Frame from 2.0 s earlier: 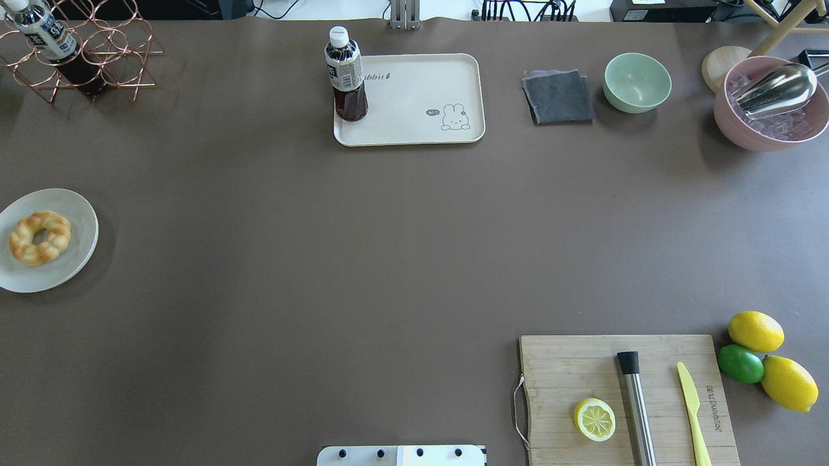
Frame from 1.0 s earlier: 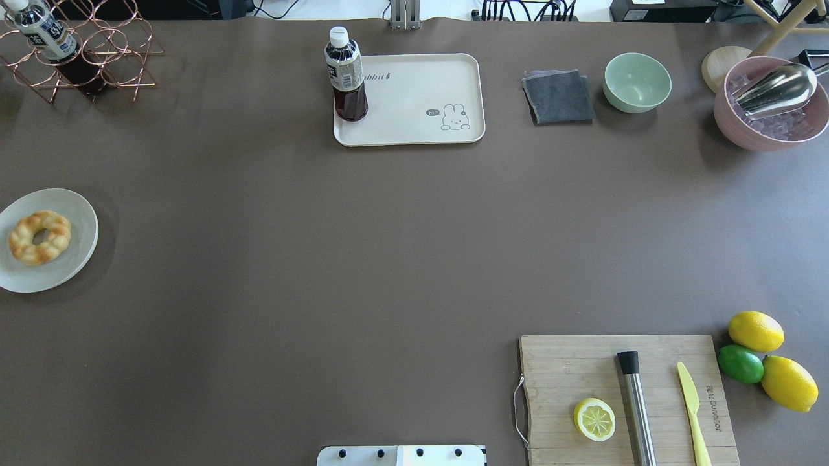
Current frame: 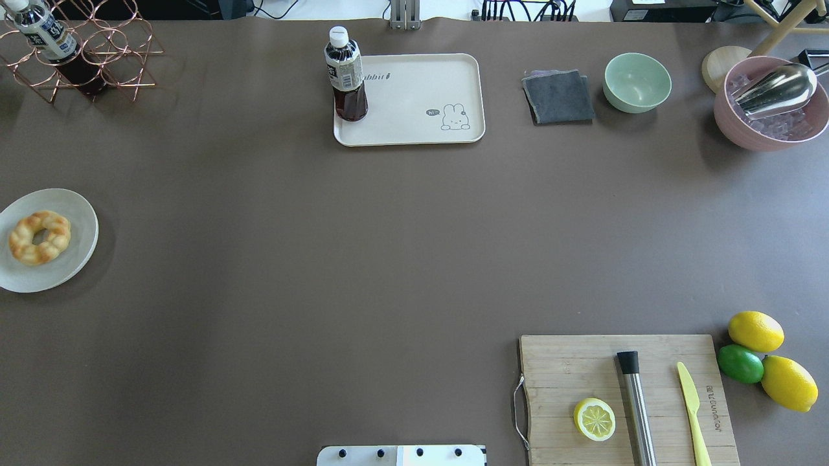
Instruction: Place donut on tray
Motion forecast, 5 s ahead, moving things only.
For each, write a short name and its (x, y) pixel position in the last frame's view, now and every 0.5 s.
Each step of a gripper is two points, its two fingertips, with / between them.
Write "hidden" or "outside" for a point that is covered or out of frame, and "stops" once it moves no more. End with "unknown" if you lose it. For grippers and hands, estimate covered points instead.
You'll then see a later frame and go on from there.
white round plate: (41, 241) (41, 241) (41, 241) (41, 241) (41, 241) (41, 241) (41, 241) (41, 241) (41, 242) (56, 234) (124, 193)
golden braided donut: (40, 238) (40, 238) (40, 238) (40, 238) (40, 238) (40, 238) (40, 238) (40, 238) (40, 239) (56, 231) (122, 192)
robot's left gripper: outside outside outside outside outside outside outside outside/(0, 246) outside (26, 221)/(28, 221) (89, 189)/(91, 188)

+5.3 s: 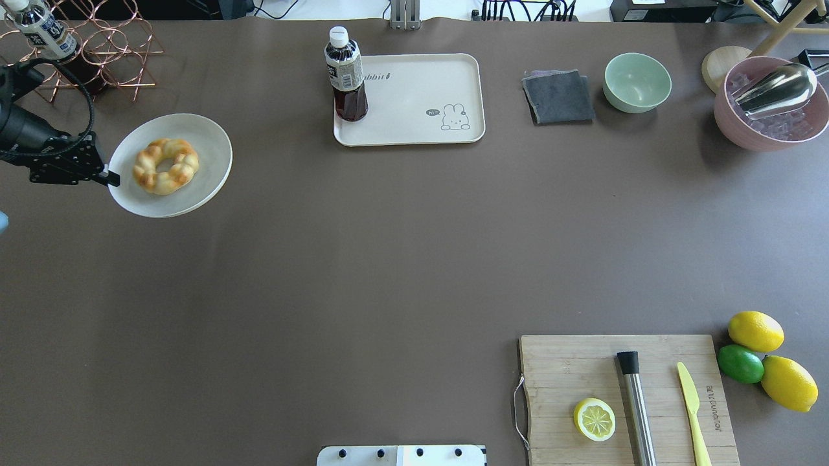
white round plate: (170, 166) (273, 165) (309, 168) (386, 177) (443, 182) (462, 178) (471, 174) (474, 174) (473, 174) (472, 177) (469, 181)
golden braided donut: (166, 166) (265, 165) (298, 167) (372, 175) (428, 178) (446, 175) (455, 172) (458, 171) (458, 172) (457, 174) (454, 178)
robot's left gripper: (147, 181)/(149, 180) (220, 192)/(222, 191) (293, 203)/(295, 202) (344, 206)/(346, 205) (390, 209)/(392, 208) (409, 208)/(411, 207) (414, 207)/(416, 205) (418, 205)/(420, 204) (417, 208)/(419, 206) (418, 208)/(420, 207) (404, 217)/(432, 195)
robot's right gripper: outside (812, 154)/outside (707, 142)/(758, 140) (592, 150)/(644, 156) (538, 166)/(587, 176) (521, 176)/(568, 187) (512, 183)/(554, 193) (514, 185)/(549, 193) (524, 188)/(540, 192) (531, 190)/(533, 191) (530, 192)/(532, 192)

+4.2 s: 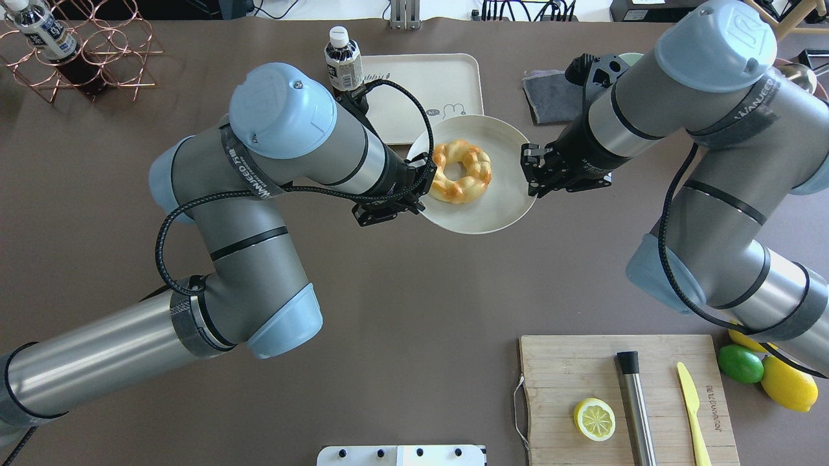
white round plate: (473, 175) (470, 179) (468, 183) (458, 161) (447, 134) (443, 104) (437, 82) (428, 84) (423, 89) stops
golden braided donut: (459, 172) (456, 176) (453, 180) (444, 159) (435, 131) (431, 100) (427, 78) (419, 80) (414, 84) stops
robot's left gripper: (418, 208)/(419, 207) (416, 210)/(423, 204) (392, 220)/(436, 186) (354, 227)/(399, 190) (310, 239)/(356, 201) (289, 240)/(336, 201) (283, 235)/(330, 195) (283, 234)/(330, 193) (282, 234)/(329, 195) (278, 236)/(325, 197) (232, 219)/(288, 192)
robot's right gripper: (531, 190)/(534, 191) (531, 190)/(533, 191) (529, 192)/(532, 193) (531, 181)/(533, 181) (490, 136)/(492, 137) (480, 110)/(482, 111) (469, 106)/(470, 107) (454, 117)/(455, 119) (449, 120)/(451, 122) (441, 93)/(463, 116) (485, 87)/(526, 112)

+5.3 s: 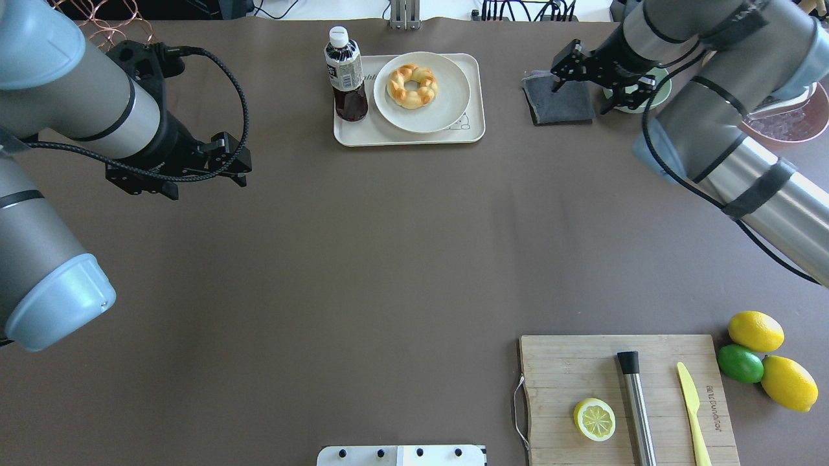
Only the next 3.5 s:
robot's left gripper: (178, 194)/(240, 182) (105, 175)/(166, 181) outside/(51, 181) outside outside outside outside outside
robot's right gripper: (564, 91)/(608, 110) (716, 113)/(761, 120) outside outside outside outside outside outside

